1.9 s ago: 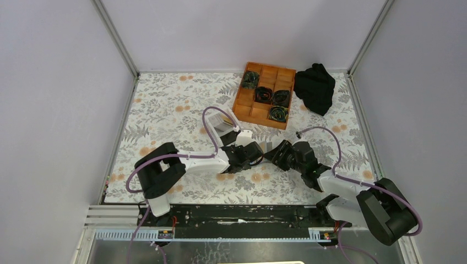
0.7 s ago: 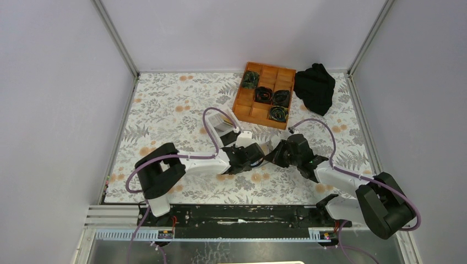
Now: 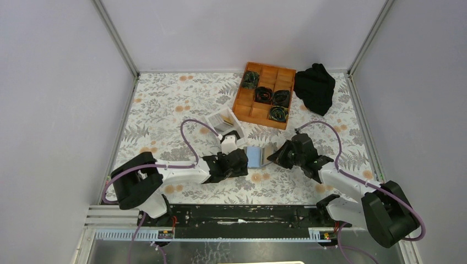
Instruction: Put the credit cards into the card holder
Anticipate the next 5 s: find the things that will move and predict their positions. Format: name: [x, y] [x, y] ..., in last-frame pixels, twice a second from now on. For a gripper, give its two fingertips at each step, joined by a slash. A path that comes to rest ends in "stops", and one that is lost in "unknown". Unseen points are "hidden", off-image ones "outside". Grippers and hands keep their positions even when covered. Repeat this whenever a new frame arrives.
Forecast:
grey card holder with blue lining: [261, 155] [262, 158] [261, 160] [260, 161] [260, 162] [262, 162] [266, 162] [268, 162] stops
robot's left gripper: [234, 170]/[247, 169] [237, 169]/[254, 166] [235, 169]/[251, 165] [240, 166]/[253, 163] [243, 164]/[249, 163] [252, 158]/[259, 158] [256, 160]/[264, 160] [261, 161]/[269, 161] [265, 163]/[273, 164] [265, 166]/[273, 166] [265, 167]/[273, 168]
robot's right gripper: [269, 158]/[269, 158] [268, 161]/[268, 161] [267, 163]/[267, 163] [267, 164]/[267, 164] [267, 166]/[267, 166] [267, 166]/[267, 166] [268, 167]/[268, 167] [268, 167]/[268, 167] [270, 167]/[270, 167] [271, 169]/[274, 171] [276, 170]/[281, 174]

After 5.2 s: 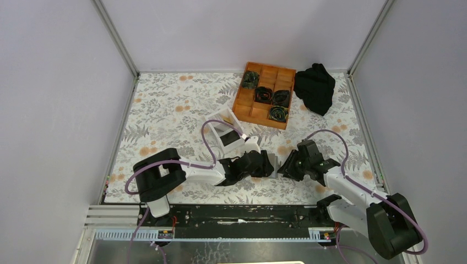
robot's right gripper: [278, 171]/[284, 174] [282, 169]/[288, 172] [281, 165]/[287, 168] [278, 161]/[284, 163] [278, 164]/[281, 164] [279, 163]/[281, 164] [280, 163]/[280, 163] [278, 161]/[278, 161] [274, 162]/[274, 162] [271, 162]/[271, 162] [270, 162]/[270, 162]

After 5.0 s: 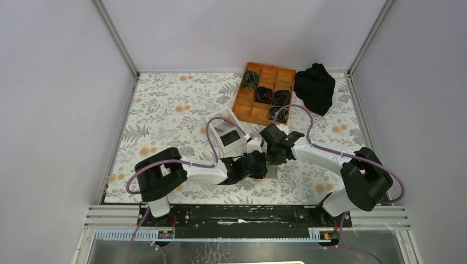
robot's left gripper: [262, 170]/[267, 171] [262, 170]/[266, 171] [262, 170]/[266, 171] [262, 171]/[264, 171] [261, 171]/[264, 171] [261, 171]/[263, 171] [254, 168]/[262, 169] [248, 169]/[259, 170] [245, 164]/[252, 165] [247, 158]/[251, 158] [252, 164]/[255, 164]
robot's right gripper: [270, 162]/[270, 162] [270, 163]/[270, 163] [269, 163]/[269, 163] [268, 163]/[268, 163] [267, 163]/[267, 163] [266, 164]/[266, 164] [264, 163]/[271, 163] [262, 158]/[269, 158] [275, 167]/[275, 167] stops

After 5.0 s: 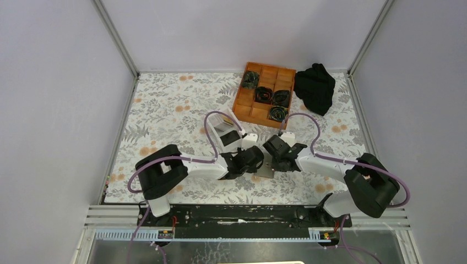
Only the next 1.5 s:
robot's left gripper: [252, 163]/[255, 164] [252, 166]/[256, 167] [246, 160]/[253, 161] [223, 139]/[245, 139]
robot's right gripper: [277, 167]/[277, 167] [277, 165]/[277, 165] [277, 164]/[279, 164] [276, 144]/[293, 146]

